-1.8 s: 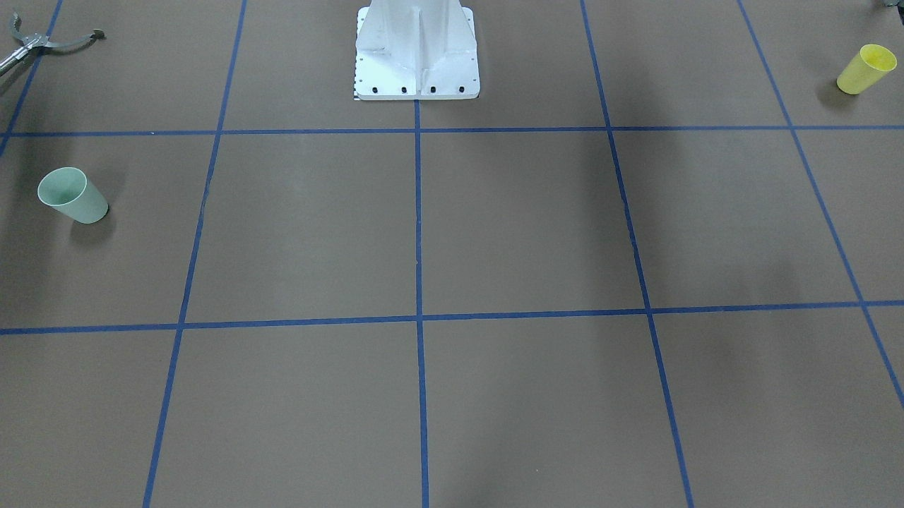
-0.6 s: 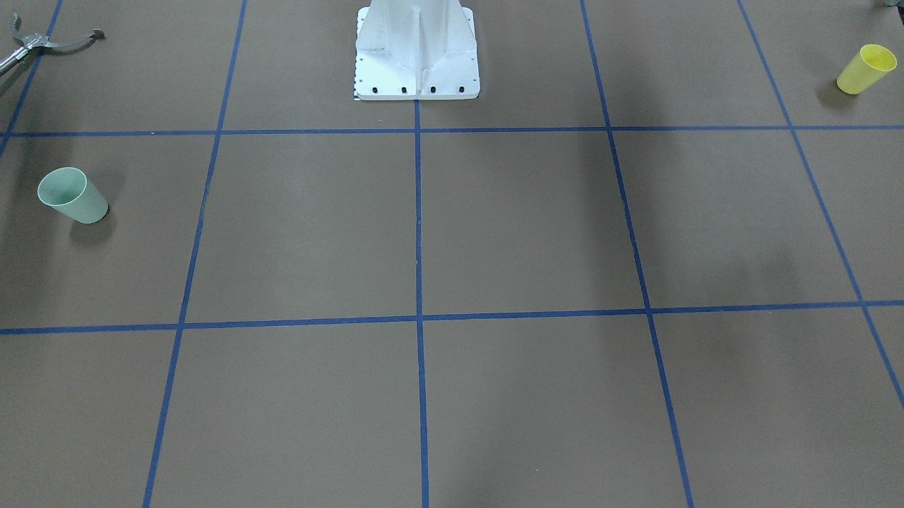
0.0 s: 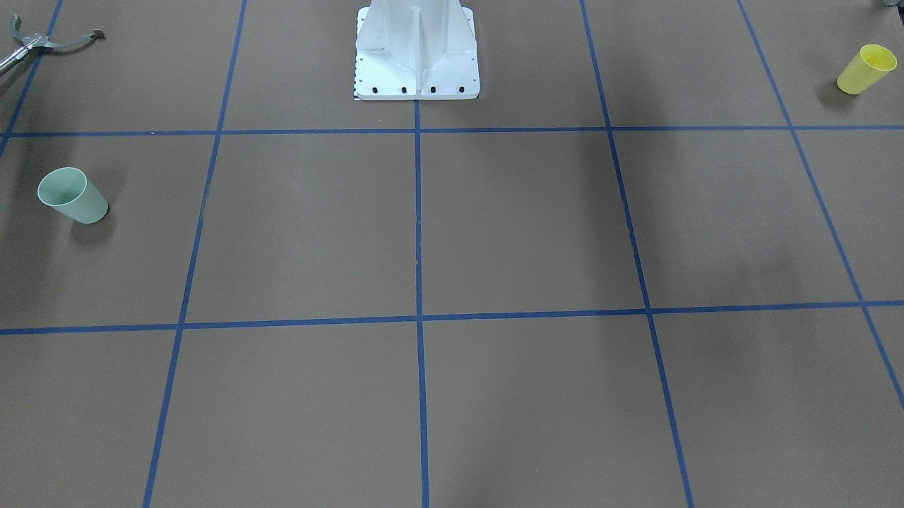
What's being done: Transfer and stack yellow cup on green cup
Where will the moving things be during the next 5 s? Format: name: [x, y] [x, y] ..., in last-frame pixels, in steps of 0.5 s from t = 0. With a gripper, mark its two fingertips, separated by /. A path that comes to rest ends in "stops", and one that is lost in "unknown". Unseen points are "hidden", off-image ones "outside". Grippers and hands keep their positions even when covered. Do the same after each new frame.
robot's left gripper: outside outside outside outside outside outside/[891, 156] [889, 130]/[873, 160] [866, 118]/[863, 154] [895, 80]/[903, 118] [874, 62]/[893, 99] [845, 61]/[869, 93]

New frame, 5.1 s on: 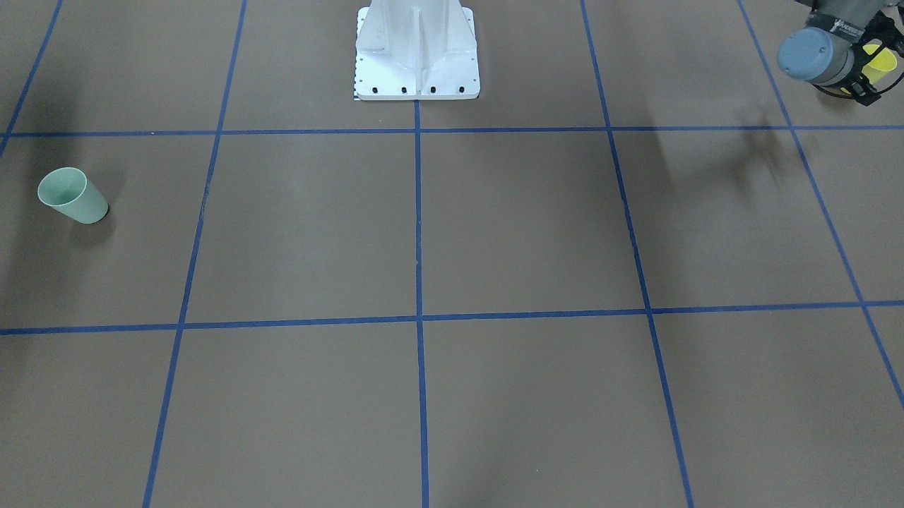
robot's left gripper: [845, 61]/[870, 92] [848, 63]/[876, 91] [837, 71]/[863, 98] [841, 69]/[868, 96] [837, 60]/[864, 86] [846, 54]/[872, 79] [858, 51]/[880, 73] outside outside outside outside

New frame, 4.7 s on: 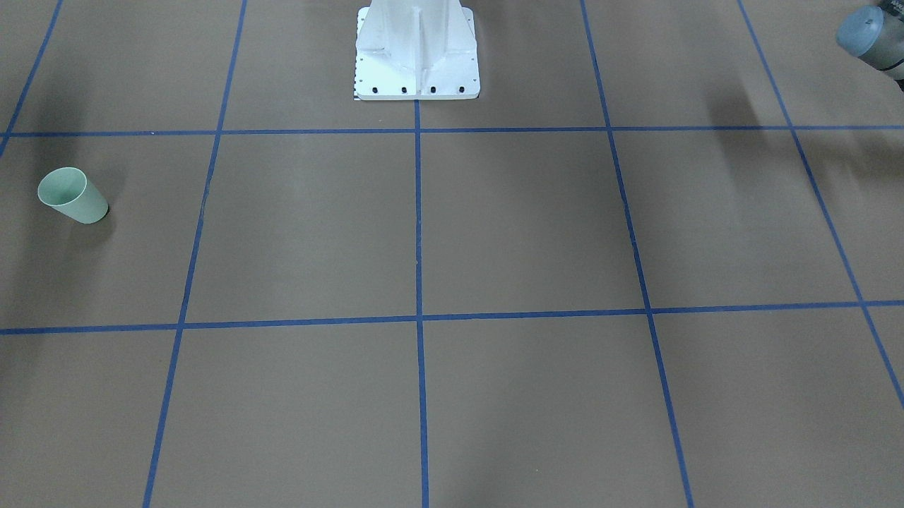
yellow cup: hidden hidden [791, 332] [697, 303] [570, 263] [442, 224] [413, 183] [398, 162] [388, 151] [382, 148] [376, 145]
robot's left gripper: outside outside [848, 330]/[813, 346] [618, 352]/[575, 345] [496, 300]/[459, 278] [443, 260]/[415, 232] [418, 219]/[396, 190] [403, 193]/[384, 164] [393, 188]/[375, 161] [389, 186]/[371, 158] [382, 179]/[364, 152]
robot's right gripper: outside outside outside [10, 232]/outside [115, 230]/[53, 262] [288, 194]/[236, 228] [353, 163]/[303, 196] [374, 158]/[324, 187] [385, 142]/[339, 171] [384, 144]/[345, 167] [374, 154]/[363, 161]

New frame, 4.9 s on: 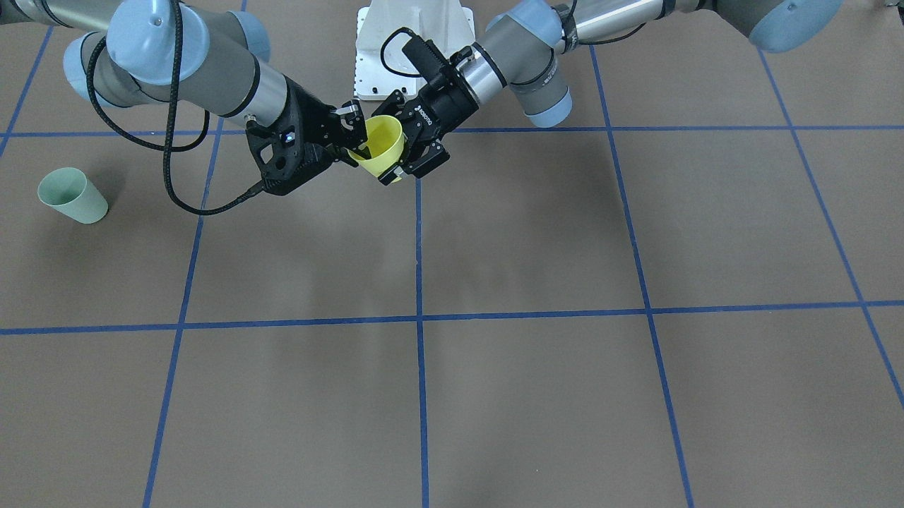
yellow cup: [377, 145] [363, 147] [347, 148] [237, 157] [150, 160] [77, 158] [9, 157] [22, 161] [34, 166] [42, 171] [54, 180]
robot's left gripper: [382, 180]/[364, 152] [380, 177]/[361, 150] [380, 162]/[354, 124] [382, 157]/[354, 117] [394, 165]/[360, 127] [466, 245]/[417, 215] [512, 285]/[461, 259] stops
robot's right gripper: [374, 154]/[363, 161] [371, 156]/[365, 159] [341, 163]/[337, 165] [248, 177]/[245, 178] [75, 148]/[73, 149] outside outside outside [16, 167]/[13, 167] stops

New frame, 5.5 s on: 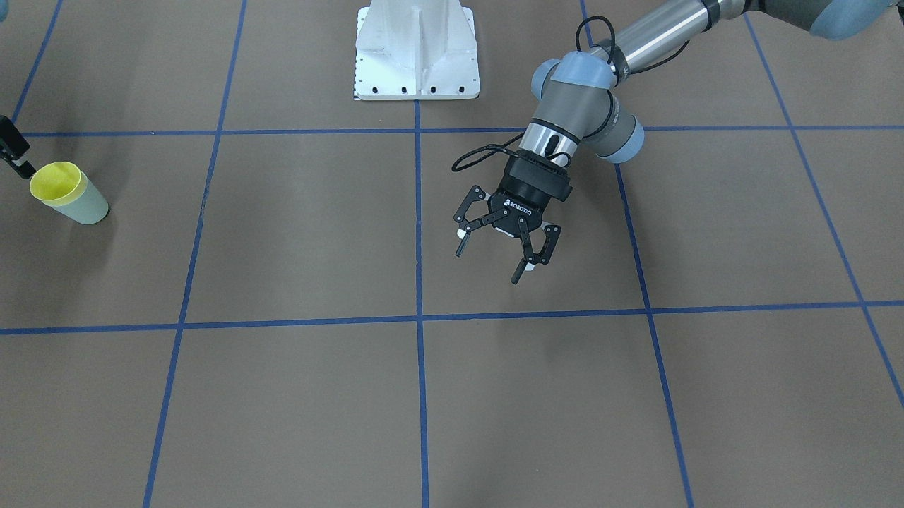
robot's left gripper: [514, 284]/[464, 258] [608, 328]/[555, 310] [798, 350]/[735, 339] outside/[889, 266] outside outside outside outside outside stops
robot's right gripper: [30, 173]/outside [25, 184]/outside outside outside outside outside outside outside outside outside outside

